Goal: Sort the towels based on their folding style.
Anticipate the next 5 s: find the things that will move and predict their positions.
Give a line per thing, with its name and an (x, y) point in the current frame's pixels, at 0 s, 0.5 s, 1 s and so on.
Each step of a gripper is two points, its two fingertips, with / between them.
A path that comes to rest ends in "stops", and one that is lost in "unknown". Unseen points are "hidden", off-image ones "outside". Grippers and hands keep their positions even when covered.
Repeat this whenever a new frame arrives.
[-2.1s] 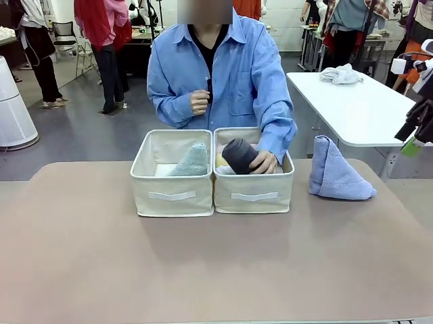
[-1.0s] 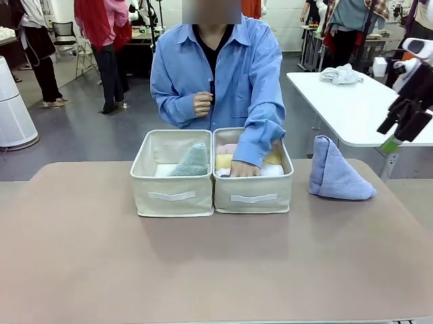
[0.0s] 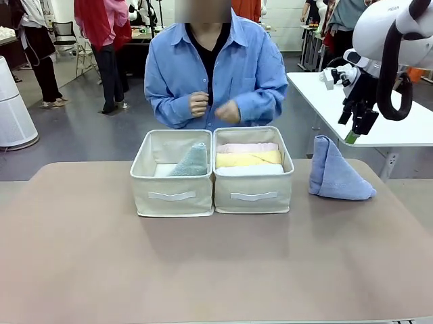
blue triangle-folded towel: (336, 174) (336, 174) (336, 174) (336, 174) (336, 174) (336, 174) (336, 174) (336, 174) (337, 173) (342, 131) (346, 98)
robot's right gripper: (342, 126)/(348, 143) (335, 134)/(341, 148) (335, 135)/(341, 148) (331, 132)/(337, 146) (326, 137)/(331, 151) (322, 142)/(329, 155) (321, 155)/(325, 163) (320, 156)/(323, 162) (322, 156)/(324, 159) (325, 114)/(327, 117) (333, 77)/(335, 80)

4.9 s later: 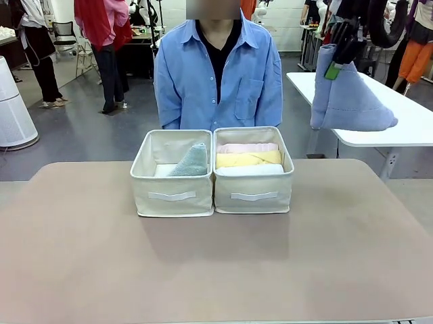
blue triangle-folded towel: (346, 98) (345, 101) (258, 107) (200, 109) (190, 109) (186, 109) (173, 111) (166, 118) (166, 127) (166, 137) (164, 149)
robot's right gripper: (329, 76)/(330, 79) (327, 78)/(328, 81) (241, 83)/(241, 86) (174, 84)/(173, 88) (171, 85)/(171, 88) (171, 85)/(170, 89) (155, 86)/(154, 90) (150, 101)/(149, 105) (153, 108)/(152, 112) (155, 119)/(154, 122) (155, 133)/(154, 136)

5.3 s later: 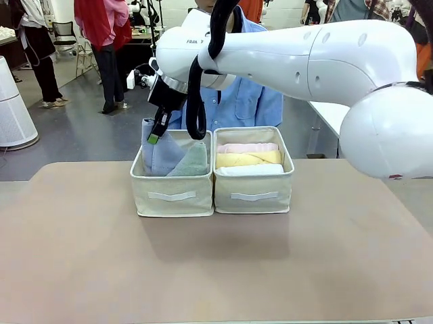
blue triangle-folded towel: (163, 157) (163, 160) (163, 165) (163, 165) (164, 163) (164, 162) stops
robot's right gripper: (152, 139)/(151, 143) (152, 144)/(152, 147) (152, 152)/(152, 155) (153, 149)/(151, 158) (154, 144)/(152, 157) (153, 135)/(150, 149) (152, 125)/(149, 139) (173, 110)/(169, 124) (254, 89)/(245, 105) (310, 90)/(299, 105) (309, 92)/(298, 108)

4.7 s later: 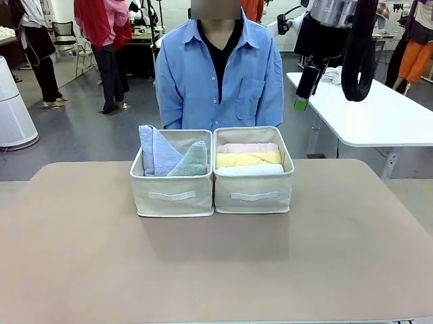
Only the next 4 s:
robot's right gripper: (310, 94)/(298, 110) (309, 91)/(298, 107) (309, 91)/(298, 107) (309, 91)/(298, 107) (352, 75)/(367, 80) (406, 77)/outside (404, 70)/(427, 74) stops

